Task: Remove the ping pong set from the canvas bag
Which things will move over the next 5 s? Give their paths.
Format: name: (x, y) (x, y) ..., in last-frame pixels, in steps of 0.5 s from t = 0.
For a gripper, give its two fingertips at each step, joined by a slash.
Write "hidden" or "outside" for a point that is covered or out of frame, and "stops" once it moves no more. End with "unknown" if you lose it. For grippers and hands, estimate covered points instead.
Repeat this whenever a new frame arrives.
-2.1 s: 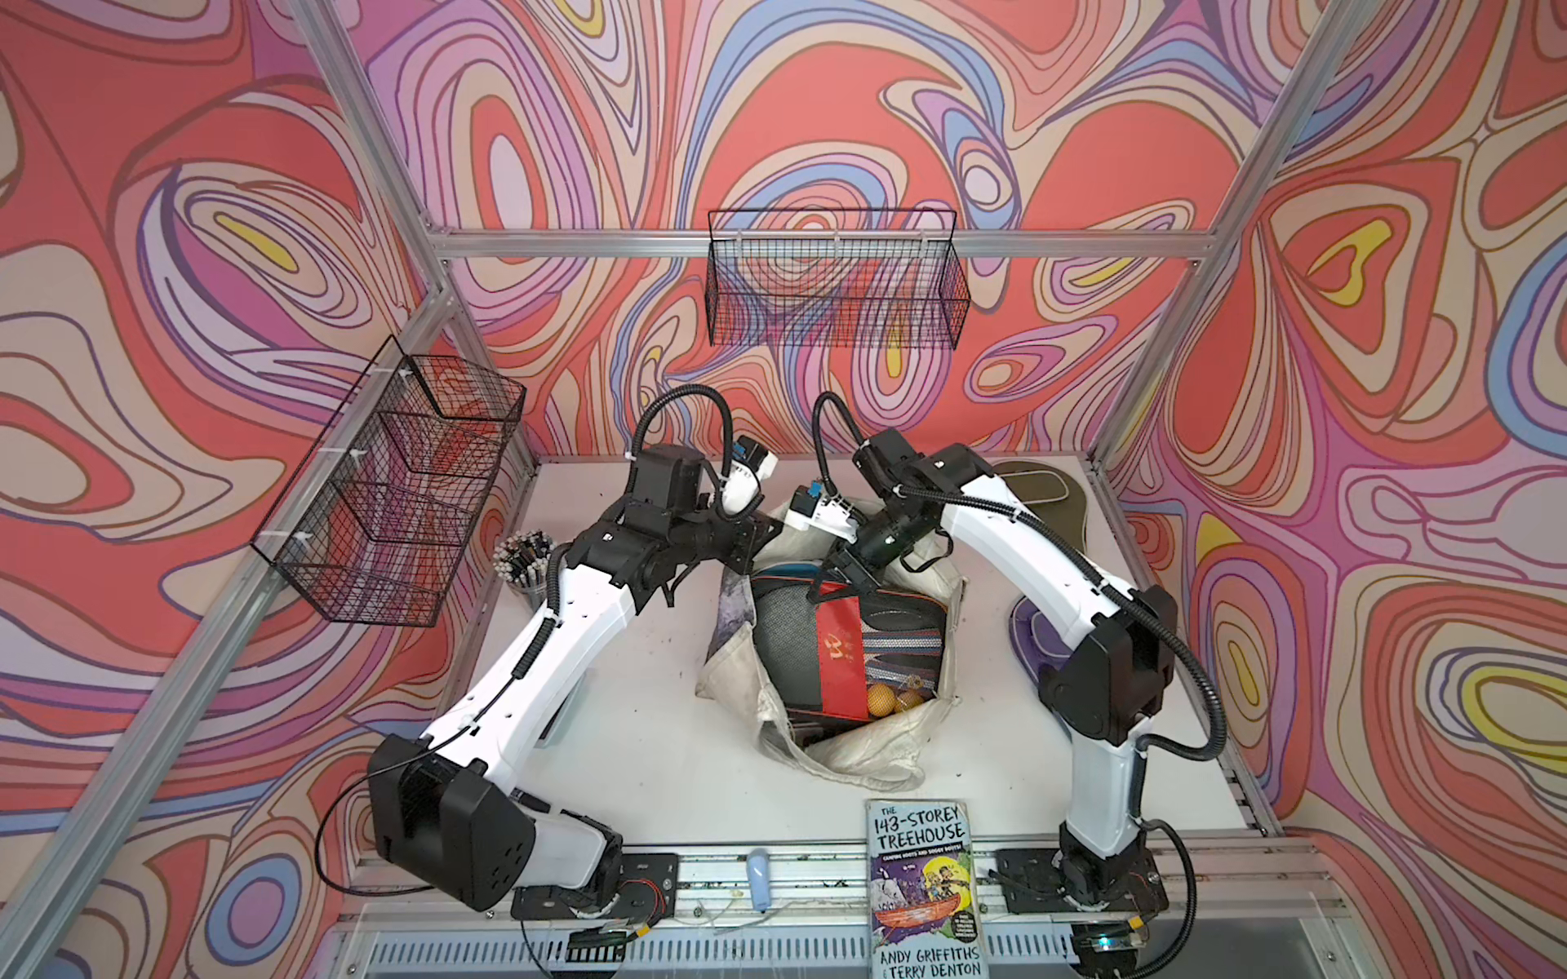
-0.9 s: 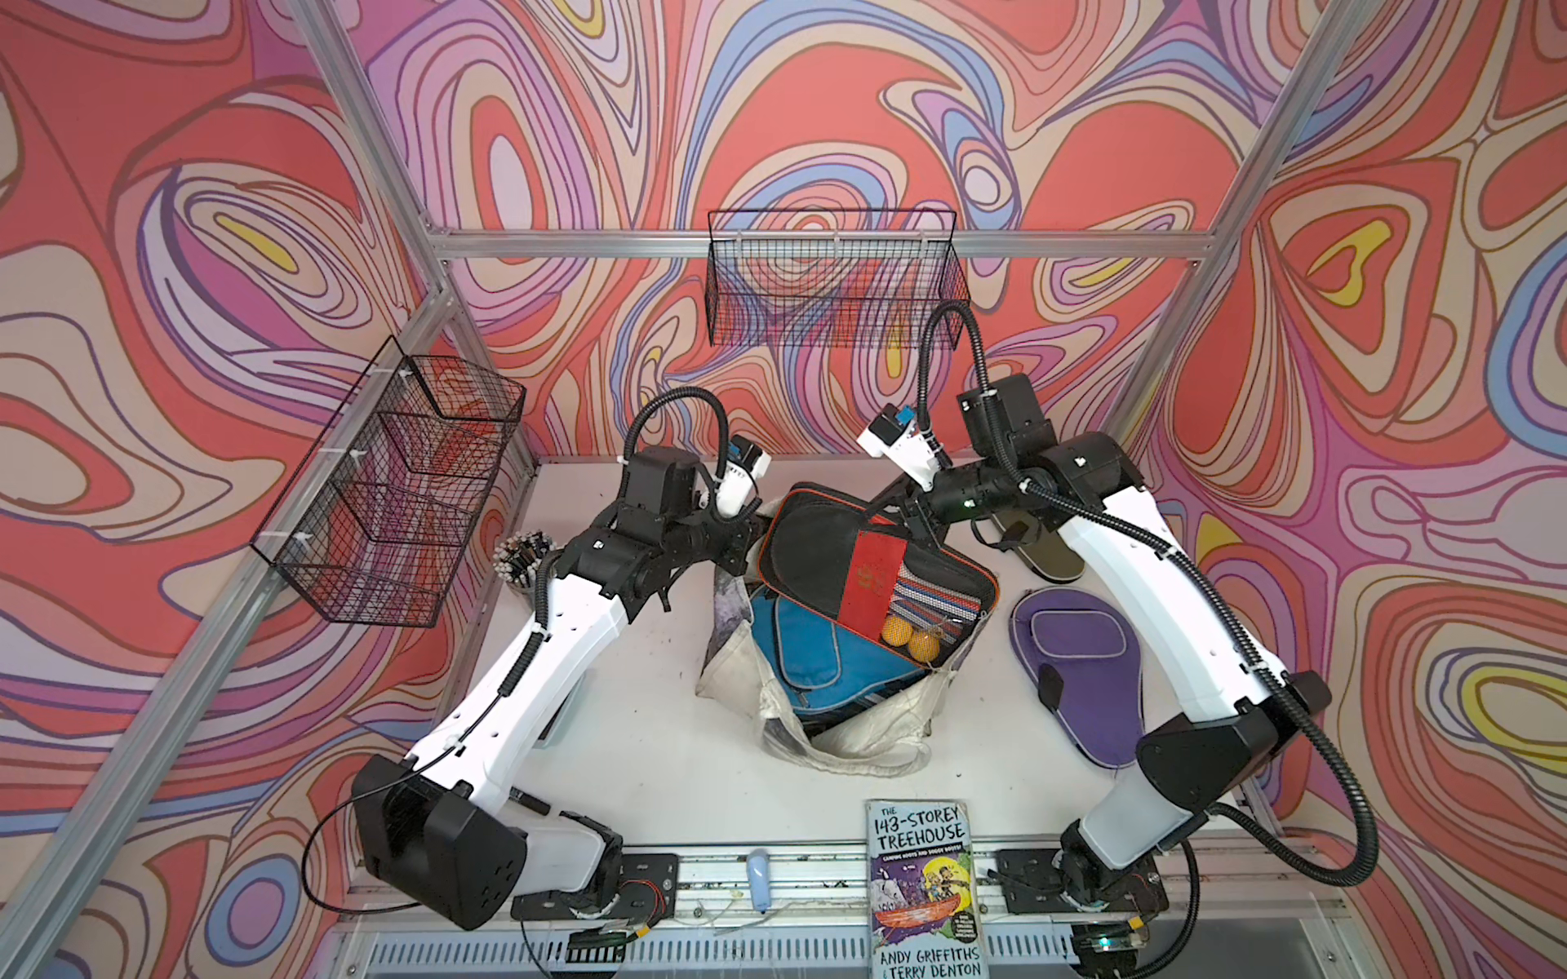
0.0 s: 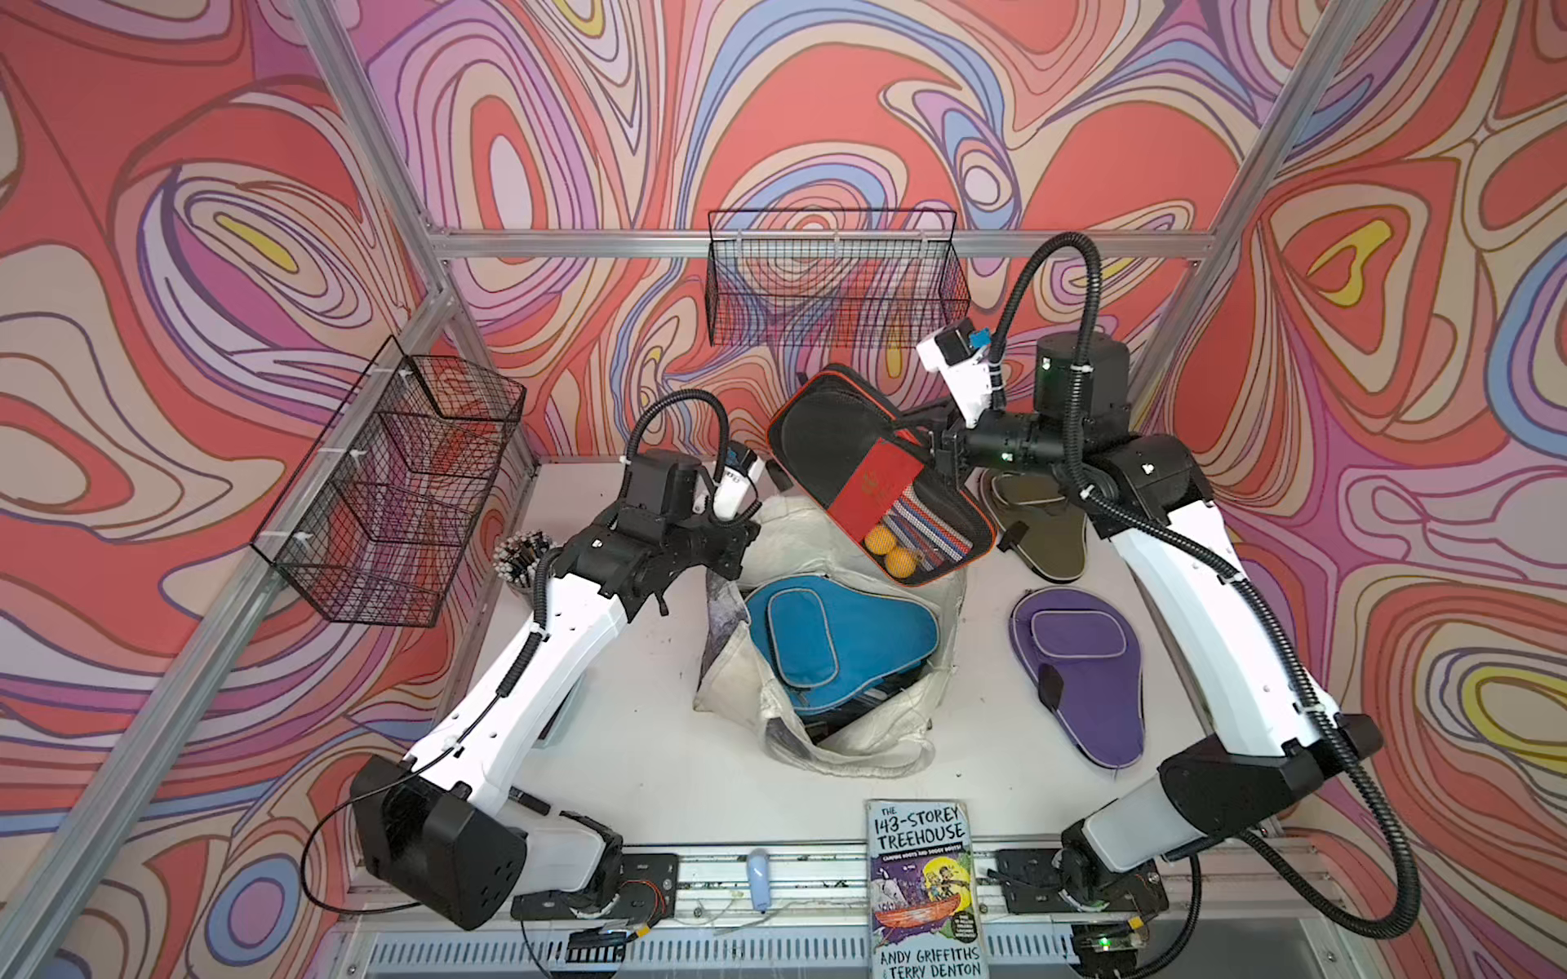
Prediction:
red-trimmed ping pong set with orange balls: (879, 475) (935, 392) (997, 444) (999, 499) (964, 507) (944, 523) stops
robot's right gripper: (884, 427)/(886, 425) (960, 345)/(964, 344) (1053, 343)/(1058, 343) (1021, 446)/(1024, 447) (988, 462)/(990, 464) (968, 484)/(969, 485) (964, 499)/(965, 500) (965, 498)/(966, 499) (965, 496)/(966, 497) (966, 500)/(974, 507) (969, 472)/(995, 492)

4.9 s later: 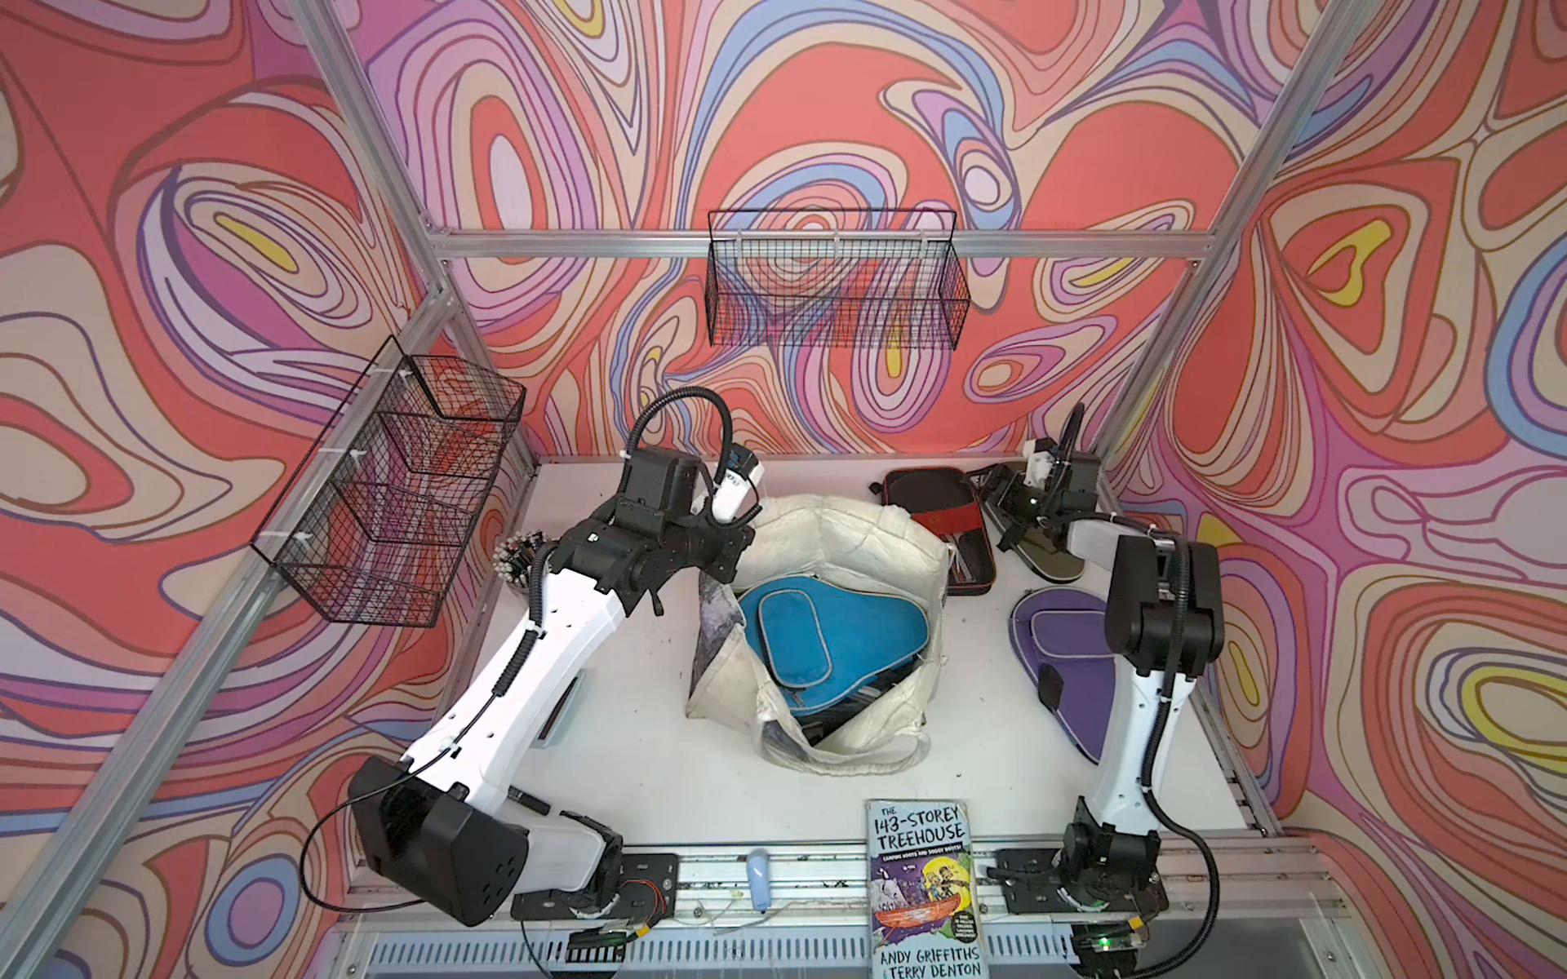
robot's right gripper: (967, 476)/(992, 497) (973, 473)/(1002, 490) (912, 482)/(949, 469) (841, 555)/(865, 512) (814, 611)/(835, 574) (810, 616)/(832, 582) (803, 620)/(825, 588) (801, 627)/(823, 597) (805, 636)/(816, 612) stops

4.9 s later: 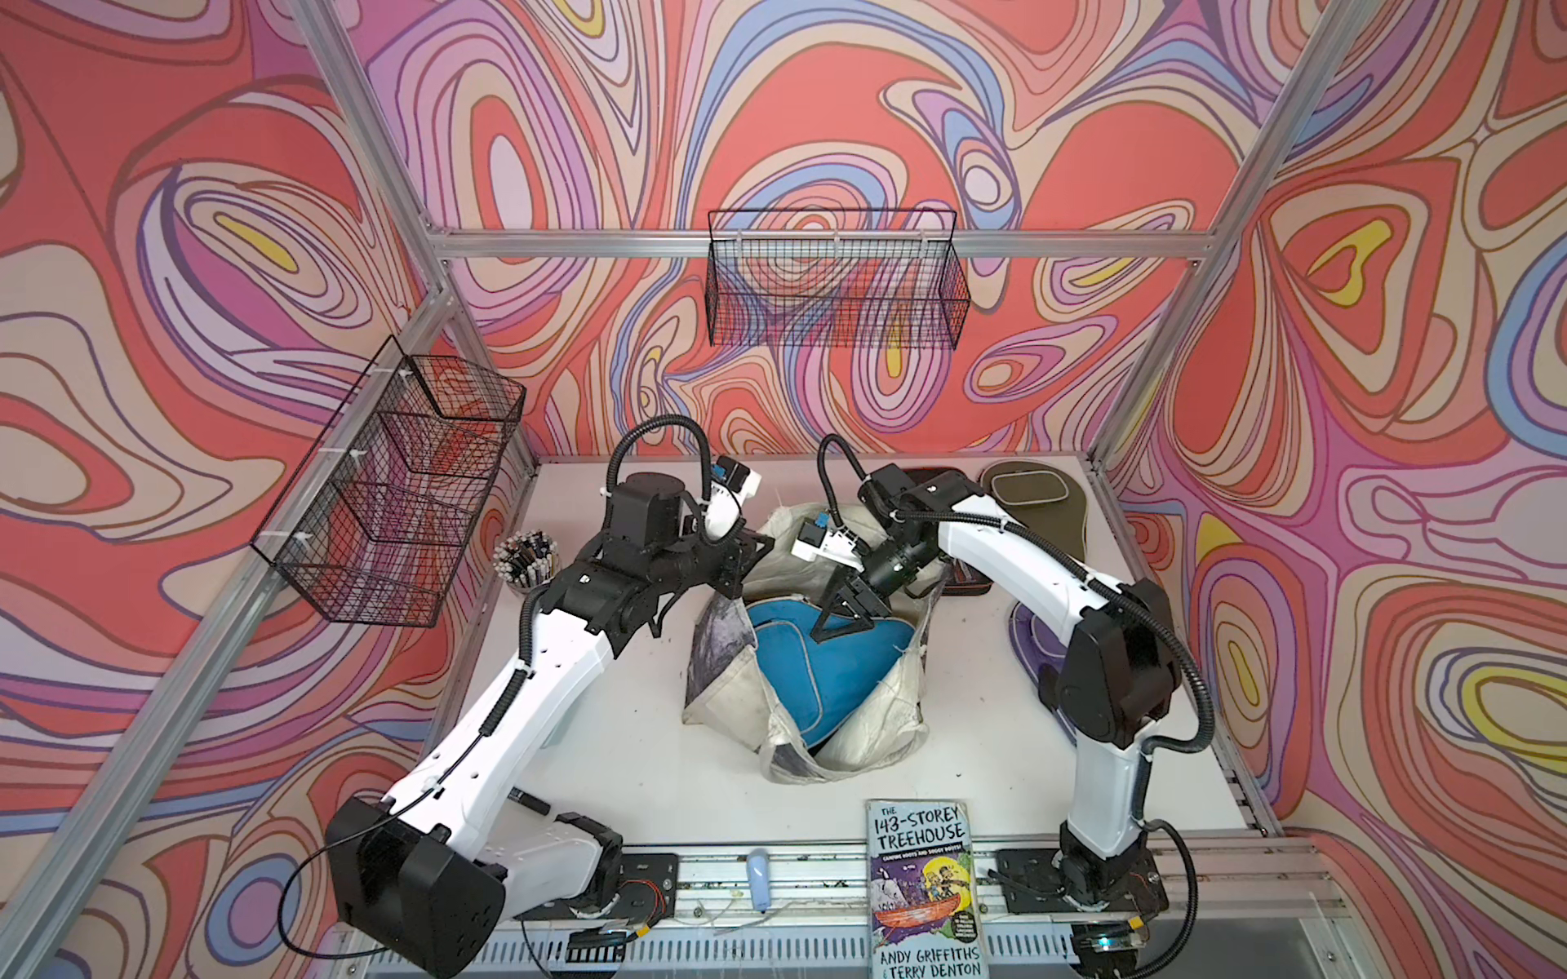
cream canvas bag: (810, 644) (801, 649) (809, 653) (810, 652) (810, 651) (802, 651) (795, 651) (791, 653) (782, 649) stops
blue paddle case: (823, 663) (808, 668) (818, 650) (828, 612) (850, 578) (870, 476) (892, 430) (941, 433) (920, 457) (879, 485) (866, 494)
clear black-edged ping pong set with red paddle: hidden hidden (815, 680) (812, 672) (810, 666) (798, 670) (790, 673) (784, 671) (776, 667) stops
robot's left gripper: (773, 539)/(774, 540) (772, 540)/(774, 540) (767, 537)/(768, 538) (753, 540)/(755, 541) (744, 543)/(746, 544) (731, 559)/(733, 560) (716, 564)/(717, 565) (714, 556)/(716, 557) (696, 546)/(697, 547) (707, 543)/(708, 544) (707, 539)/(709, 540)
robot's right gripper: (814, 639)/(815, 624) (804, 632)/(804, 632) (809, 615)/(809, 615) (830, 569)/(830, 569) (862, 538)/(862, 538) (903, 454)/(903, 454) (925, 407)/(925, 407) (992, 403)/(992, 403) (953, 469)/(953, 469) (908, 480)/(908, 480) (870, 501)/(870, 501)

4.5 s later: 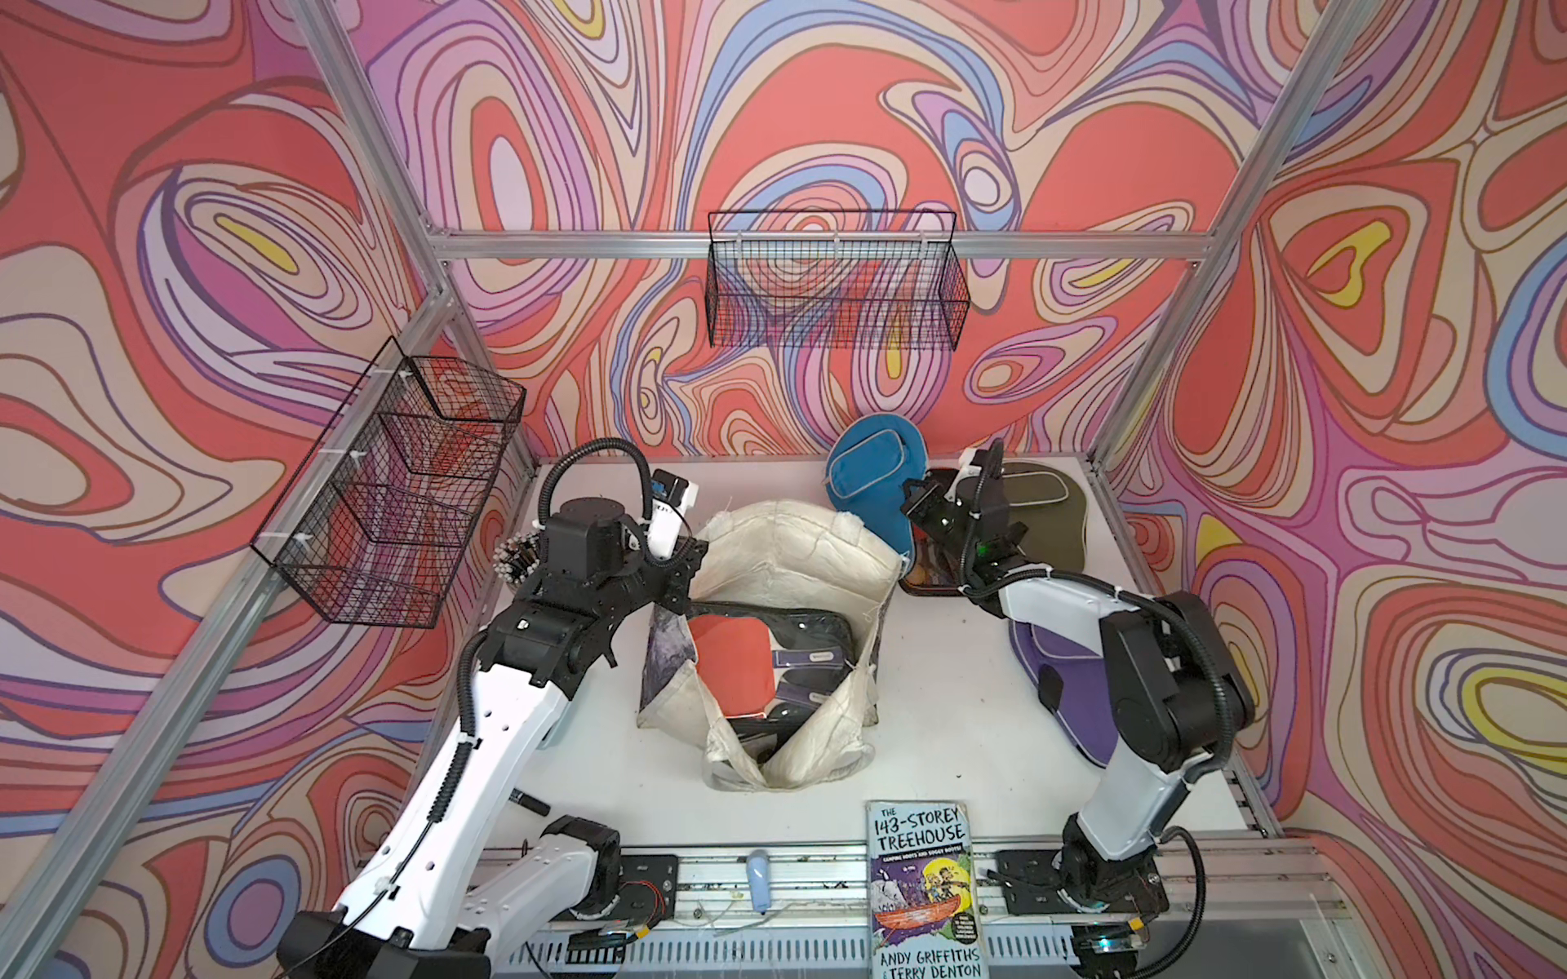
cream canvas bag: (771, 644) (772, 644) (773, 644) (774, 644) (774, 644) (774, 645) (774, 647) (773, 649) (766, 649) (788, 642) (828, 631)
blue paddle case: (879, 485) (866, 494) (853, 503) (840, 512) stops
clear black-edged ping pong set with red paddle: (766, 663) (767, 662) (768, 662) (769, 661) (769, 661) (769, 662) (769, 663) (768, 664) (765, 667) (785, 664) (820, 656)
robot's right gripper: (908, 480)/(908, 480) (870, 501)/(870, 501) (861, 510)/(861, 510) (860, 516)/(862, 518) (851, 493)/(869, 516) (858, 471)/(878, 495) (864, 464)/(891, 489) (883, 442)/(919, 442) (879, 537)/(928, 530) (860, 637)/(877, 635) (940, 606)/(940, 606)

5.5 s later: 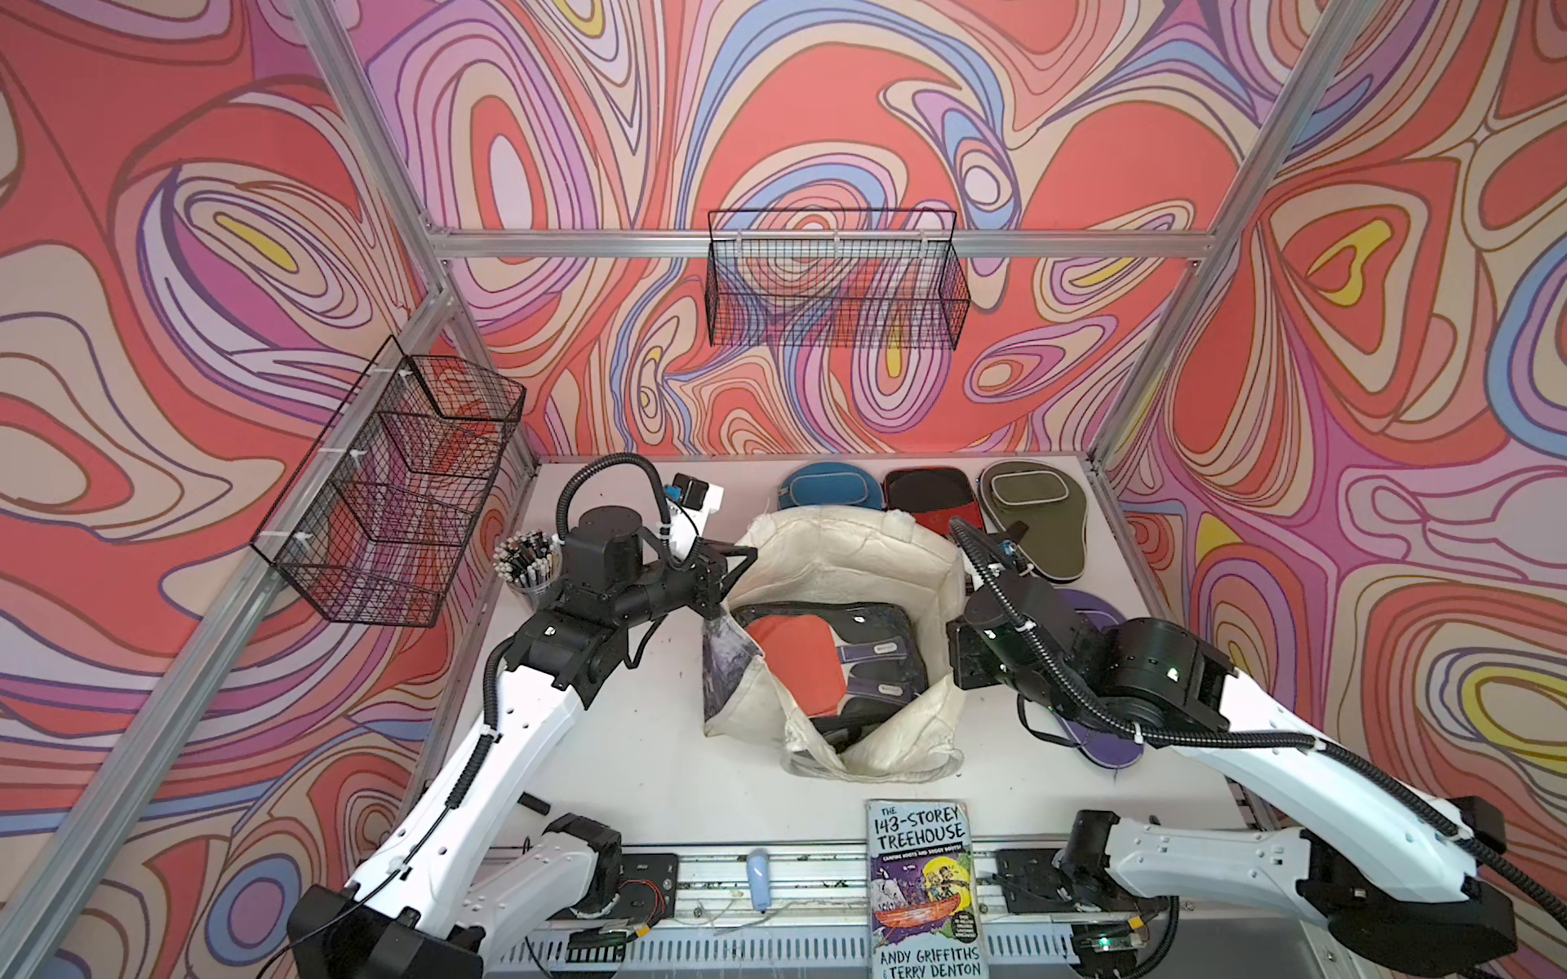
robot's left gripper: (755, 551)/(757, 551) (764, 554)/(765, 555) (771, 550)/(772, 551) (777, 546)/(778, 547) (786, 539)/(787, 540) stops
robot's right gripper: (949, 628)/(960, 626) (847, 618)/(902, 576) (799, 693)/(829, 637) (793, 648)/(824, 608) (788, 630)/(820, 593) (782, 629)/(808, 598) (794, 625)/(802, 613) (810, 618)/(810, 618) (809, 618)/(829, 592) (788, 621)/(808, 591) (779, 640)/(793, 612)

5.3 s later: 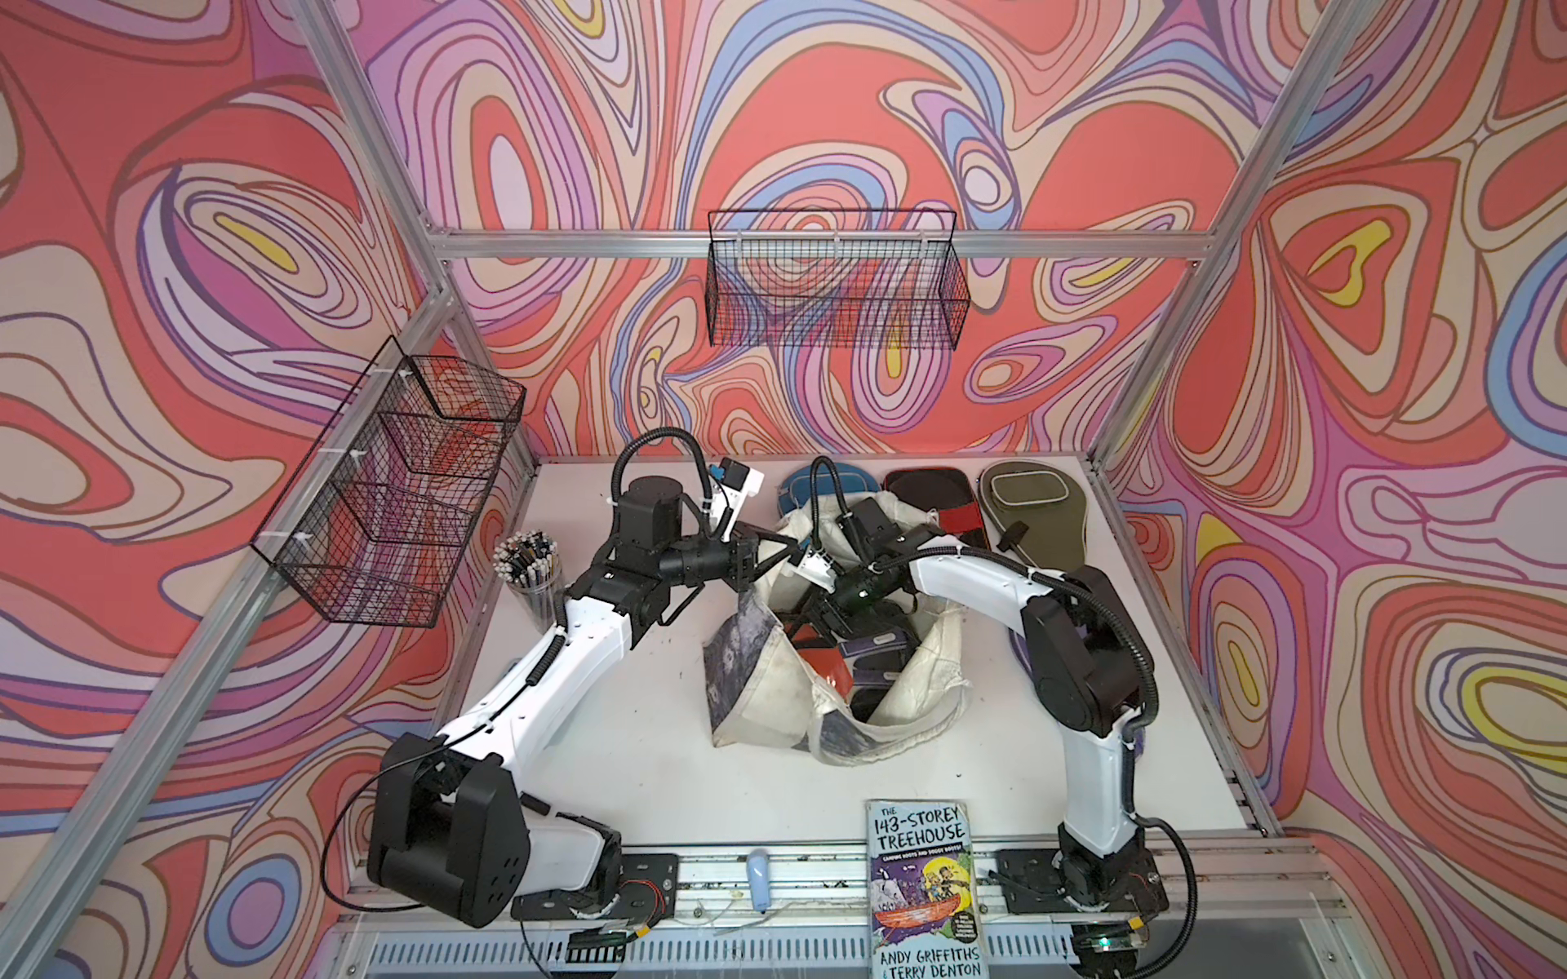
clear black-edged ping pong set with red paddle: (840, 658) (841, 663) (843, 661) (846, 645) (849, 623) (850, 589) (846, 544) (842, 516) (847, 516) (854, 528) (852, 531)
robot's left gripper: (798, 543)/(799, 543) (790, 541)/(791, 542) (785, 538)/(786, 539) (785, 534)/(785, 534) (777, 529)/(778, 529) (746, 493)/(775, 515) (727, 492)/(767, 526) (766, 509)/(770, 515) (772, 520)/(775, 526) (772, 527)/(775, 532) (738, 485)/(772, 529)
robot's right gripper: (785, 647)/(794, 623) (799, 631)/(799, 630) (810, 615)/(810, 615) (819, 597)/(819, 597) (831, 570)/(831, 570) (837, 536)/(837, 536) (852, 484)/(852, 484) (855, 466)/(855, 466) (859, 503)/(878, 447) (849, 513)/(849, 504) (884, 484)/(884, 481)

